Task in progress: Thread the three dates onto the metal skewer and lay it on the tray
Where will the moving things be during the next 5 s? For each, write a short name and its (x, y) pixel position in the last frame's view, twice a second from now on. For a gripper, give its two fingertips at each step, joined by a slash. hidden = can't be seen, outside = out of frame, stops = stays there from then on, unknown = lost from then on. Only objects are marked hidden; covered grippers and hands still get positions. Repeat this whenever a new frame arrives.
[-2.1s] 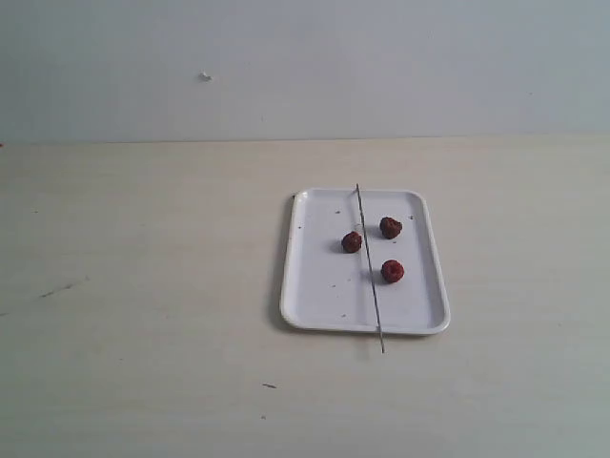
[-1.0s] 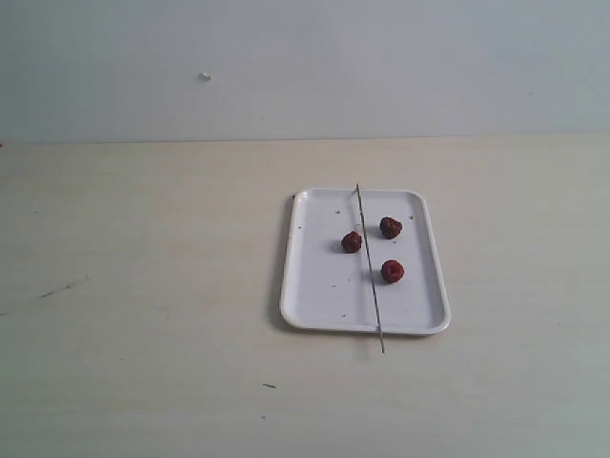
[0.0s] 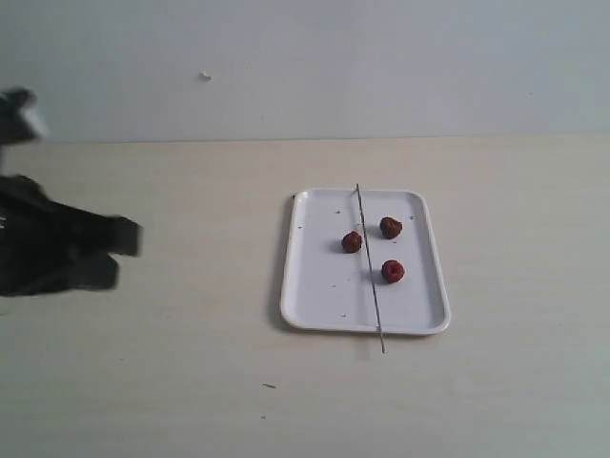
thin metal skewer: (371, 268) (371, 268) (371, 268) (371, 268) (371, 268) (371, 268) (374, 267) (376, 266) (369, 222) (341, 143) (294, 155)
dark red date: (391, 227) (391, 227) hidden (391, 227) hidden hidden hidden (417, 231) hidden (409, 225) (409, 225)
robot's left gripper: (114, 278)/(114, 278) (341, 311)/(342, 311) (367, 286)/(399, 289) (356, 287)/(386, 293) (365, 297)/(394, 302) (362, 300)/(391, 305) (361, 303)/(391, 308) (375, 305)/(377, 305) (362, 258)/(364, 258) (304, 175)/(306, 177) (257, 182)/(258, 184)

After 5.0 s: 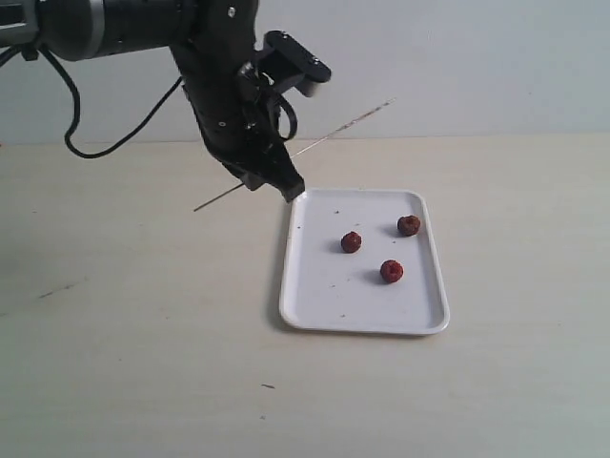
thin metal skewer: (294, 155) (251, 188) (251, 186) (261, 198) (229, 169) (229, 172) (222, 179) stops
robot's left gripper: (257, 182)/(258, 184) (215, 211)/(216, 213) (212, 210)/(213, 212) (220, 222)/(221, 223) (192, 200)/(193, 201) (193, 200)/(194, 201) (178, 204)/(179, 206) stops
robot's right gripper: outside outside outside outside (473, 76)/(474, 76) (586, 160)/(586, 160) (407, 190)/(412, 189) (394, 222)/(432, 213) (392, 224)/(430, 215) (379, 235)/(415, 229) (389, 237)/(408, 234)

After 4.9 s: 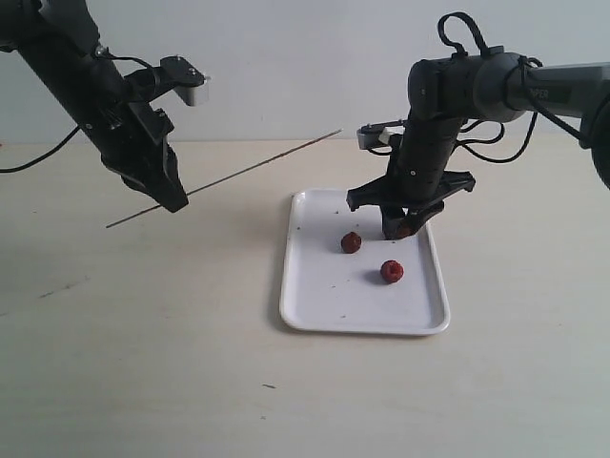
thin metal skewer: (224, 178) (224, 178) (246, 178) (269, 180) (278, 176) (283, 171) (284, 168) (284, 165) (284, 163) (286, 160) (292, 156)
dark red date: (402, 228) (412, 220) (415, 156) (398, 127) (402, 122) (403, 117) (401, 114) (399, 110) (398, 109) (397, 107) (394, 103)
robot's left gripper: (180, 204)/(181, 206) (180, 204)/(181, 206) (201, 204)/(202, 205) (221, 207)/(222, 208) (230, 207)/(230, 209) (236, 200)/(236, 201) (239, 195)/(240, 197) (236, 193)/(237, 195) (234, 195)/(235, 196) (239, 191)/(240, 192) (249, 189)/(250, 191)
robot's right gripper: (387, 237)/(411, 233) (397, 227)/(414, 223) (399, 157)/(414, 162) (383, 125)/(395, 133) (389, 115)/(401, 125) (387, 110)/(399, 120) (383, 103)/(394, 114) (383, 103)/(394, 114) (383, 104)/(394, 114) (382, 102)/(393, 113) (379, 97)/(390, 108)

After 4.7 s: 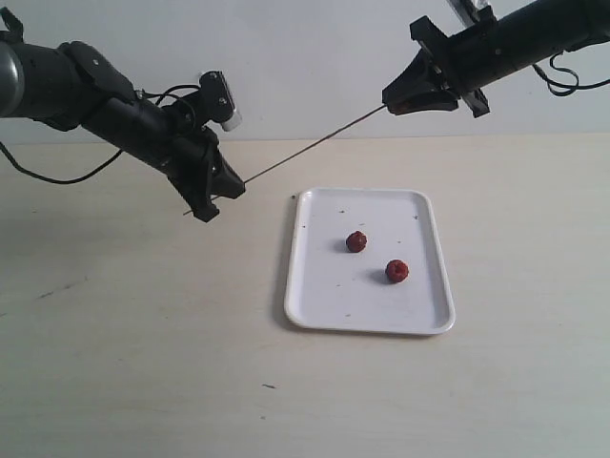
thin metal skewer: (288, 158) (295, 154) (301, 150) (308, 143) (313, 136) (318, 133) (308, 123) (297, 119) (285, 122) (273, 126) (273, 139)
dark red date: (396, 105) (393, 102) (389, 99) (383, 96) (379, 92) (379, 89) (361, 78) (347, 73) (338, 78) (329, 83) (331, 101)
dark red date: (396, 271) (396, 271) (396, 271) (396, 271) (396, 271) (396, 271) (396, 271) (397, 271) (397, 271) (397, 272) (409, 233)
robot's left gripper: (241, 190)/(241, 192) (256, 190)/(257, 191) (262, 182)/(263, 184) (271, 177)/(271, 178) (278, 170)/(278, 171) (282, 167)/(283, 168) (277, 164)/(278, 165) (254, 167)/(255, 168) (232, 164)/(233, 165) stops
robot's right gripper: (381, 99)/(391, 110) (380, 97)/(390, 108) (377, 95)/(388, 106) (364, 91)/(375, 102) (359, 90)/(370, 101) (349, 85)/(371, 108) (373, 60)/(396, 84) (423, 92)/(460, 92) (384, 233)/(419, 217) (378, 283)/(413, 269) (386, 282)/(401, 277)

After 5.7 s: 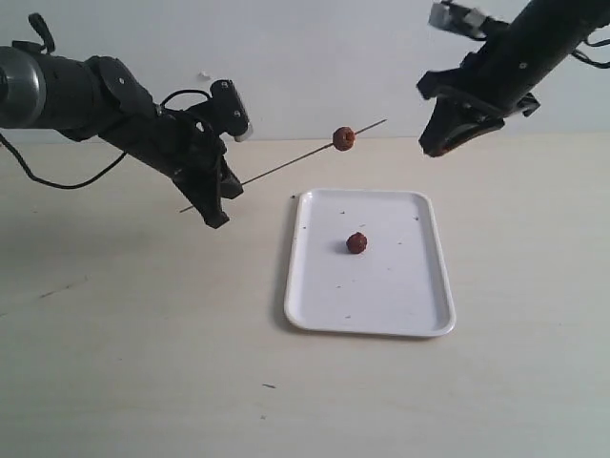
thin metal skewer: (283, 166) (297, 162) (312, 165) (320, 173) (324, 167) (323, 165) (325, 167) (322, 165) (329, 163) (299, 144) (264, 124)
dark red date: (343, 138) (357, 136) (372, 142) (381, 152) (384, 141) (382, 139) (384, 141) (381, 136) (388, 135) (354, 110) (314, 82)
dark red date: (436, 147) (454, 121) (442, 127) (443, 128) (446, 115) (440, 117) (434, 122) (414, 124) (410, 126) (373, 98) (329, 68)
robot's left gripper: (238, 190)/(239, 192) (249, 186)/(250, 187) (258, 187)/(259, 189) (268, 196)/(269, 198) (272, 196)/(273, 198) (275, 192)/(275, 194) (277, 195)/(277, 197) (278, 194)/(279, 196) (280, 191)/(281, 192) (264, 177)/(264, 178) (230, 162)/(231, 163)
robot's right gripper: (421, 149)/(434, 151) (441, 133)/(451, 139) (427, 128)/(436, 135) (427, 127)/(436, 134) (433, 117)/(442, 125) (425, 114)/(433, 123) (419, 118)/(427, 127) (397, 123)/(405, 131) (378, 115)/(399, 139) (417, 90)/(447, 114) (362, 206)/(400, 190)

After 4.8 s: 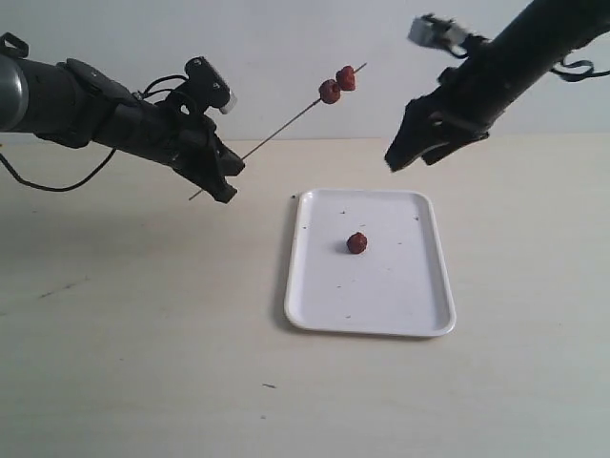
thin metal skewer: (277, 131) (237, 110) (244, 115) (251, 121) (267, 136) (285, 150) (298, 149) (299, 148) (300, 146) (300, 142) (300, 138)
dark red date: (330, 92) (283, 62) (292, 70) (301, 77) (321, 98) (341, 118) (352, 120) (352, 119) (352, 117) (352, 112) (352, 107)
dark red date: (346, 78) (296, 48) (306, 56) (316, 64) (339, 86) (361, 106) (372, 109) (373, 108) (373, 105) (372, 99) (371, 94)
dark red date: (356, 242) (356, 242) hidden hidden hidden hidden hidden hidden hidden hidden (389, 85)
robot's left gripper: (239, 167)/(240, 169) (210, 148)/(211, 149) (209, 148)/(210, 149) (212, 152)/(213, 153) (227, 172)/(228, 173) (240, 189)/(241, 191) (244, 184)/(244, 185) (244, 183)/(245, 184) (245, 182)/(245, 184) (246, 180)/(247, 182) (251, 177)/(252, 178)
robot's right gripper: (387, 166)/(422, 162) (344, 257)/(379, 231) (348, 258)/(370, 242) (364, 246)/(378, 238) (399, 142)/(414, 145) (402, 90)/(414, 100) (398, 90)/(409, 101) (390, 78)/(400, 91) (392, 82)/(402, 95) (382, 86)/(391, 97) (360, 87)/(369, 97)

